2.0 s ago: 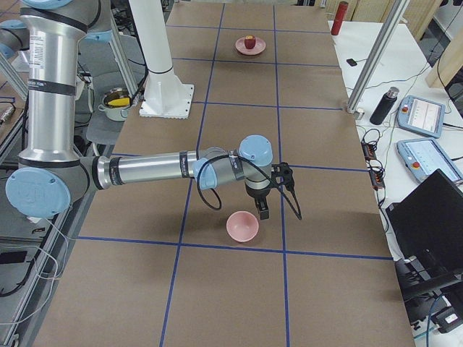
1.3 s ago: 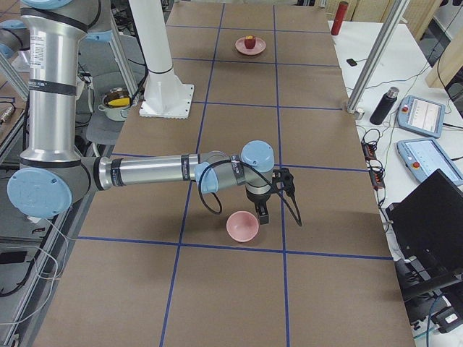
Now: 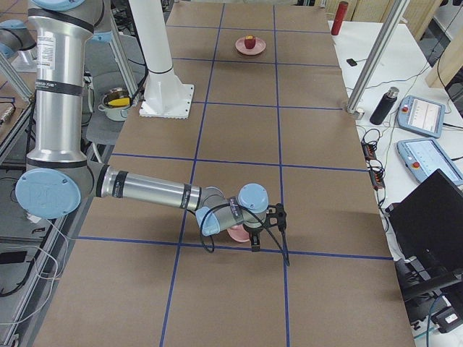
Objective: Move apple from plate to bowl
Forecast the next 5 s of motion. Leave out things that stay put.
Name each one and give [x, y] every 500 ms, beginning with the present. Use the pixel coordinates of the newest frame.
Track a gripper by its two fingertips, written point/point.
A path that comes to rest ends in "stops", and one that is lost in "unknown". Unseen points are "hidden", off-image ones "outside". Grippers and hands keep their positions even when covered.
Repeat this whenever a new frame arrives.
pink bowl: [242, 226] [242, 226] [242, 226] [245, 223] [252, 194] [261, 147] [267, 112] [268, 102] stops
robot's left gripper: outside outside outside outside outside outside outside outside outside outside [258, 3]/[255, 9]
robot's right gripper: [252, 222]/[255, 245] [249, 226]/[252, 248] [248, 230]/[251, 248] [249, 238]/[249, 240] [254, 221]/[254, 222] [265, 166]/[265, 167] [262, 117]/[262, 118] [264, 107]/[263, 108] stops

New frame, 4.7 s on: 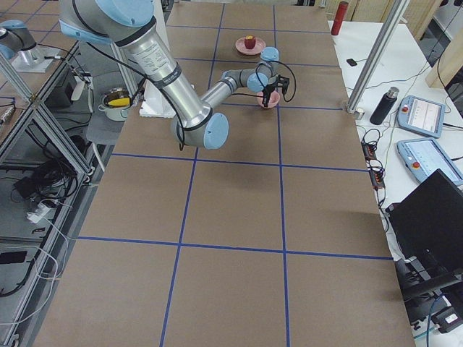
red-yellow apple: [250, 42] [250, 42] [250, 42] [250, 42] [250, 42] [250, 42] [250, 42] [250, 42] [250, 42] [253, 51] [258, 70]
robot's left gripper: outside/[254, 2] [258, 7]/[255, 12] [254, 19]/[252, 25] [250, 30]/[249, 37] [249, 33]/[248, 40] [250, 35]/[249, 42] [249, 37]/[248, 45] [248, 40]/[247, 47] [248, 41]/[246, 47] [251, 44]/[251, 49] [254, 68]/[255, 75]
robot's right gripper: [265, 106]/[265, 106] [266, 103]/[265, 107] [266, 97]/[262, 111] [266, 110]/[262, 125] [266, 114]/[261, 129] [264, 122]/[257, 137] [260, 130]/[254, 146] [258, 136]/[253, 152] [260, 138]/[254, 154] [262, 151]/[256, 169] [261, 172]/[256, 192]

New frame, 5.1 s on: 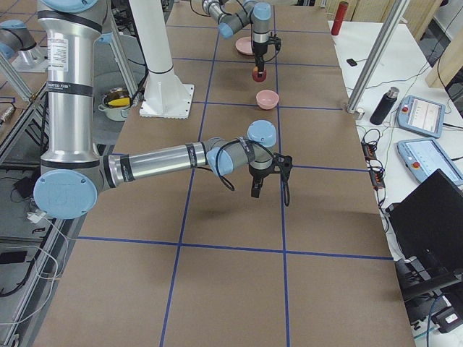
red-yellow apple: [259, 74] [263, 84] [267, 94] [268, 98] stops
robot's left gripper: [256, 73]/[258, 81] [264, 85]/[266, 94] [265, 92]/[267, 100] [263, 94]/[265, 102] [262, 91]/[264, 100] [253, 63]/[255, 70] [252, 26]/[249, 33] [257, 2]/[252, 8] outside/[253, 3] stops
robot's right gripper: [261, 175]/[256, 195] [261, 176]/[257, 197] [261, 176]/[257, 196] [261, 176]/[257, 196] [262, 176]/[258, 197] [264, 177]/[260, 198] [268, 179]/[264, 200] [269, 184]/[265, 206] [265, 202]/[261, 226] [262, 211]/[259, 236] [261, 216]/[258, 240]

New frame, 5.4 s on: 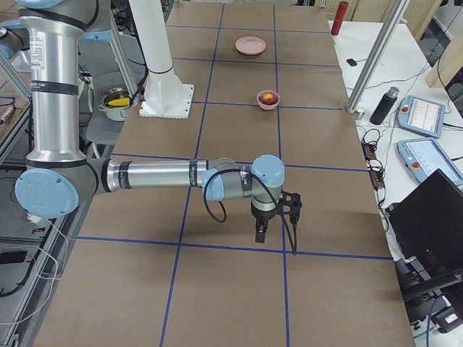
robot's right gripper: [263, 215]/[260, 238] [263, 213]/[261, 237] [264, 212]/[262, 235] [264, 211]/[263, 235] [264, 211]/[263, 234] [264, 210]/[262, 234] [264, 210]/[262, 234] [263, 210]/[262, 233] [266, 206]/[265, 229] [265, 204]/[264, 228] [268, 201]/[268, 225]

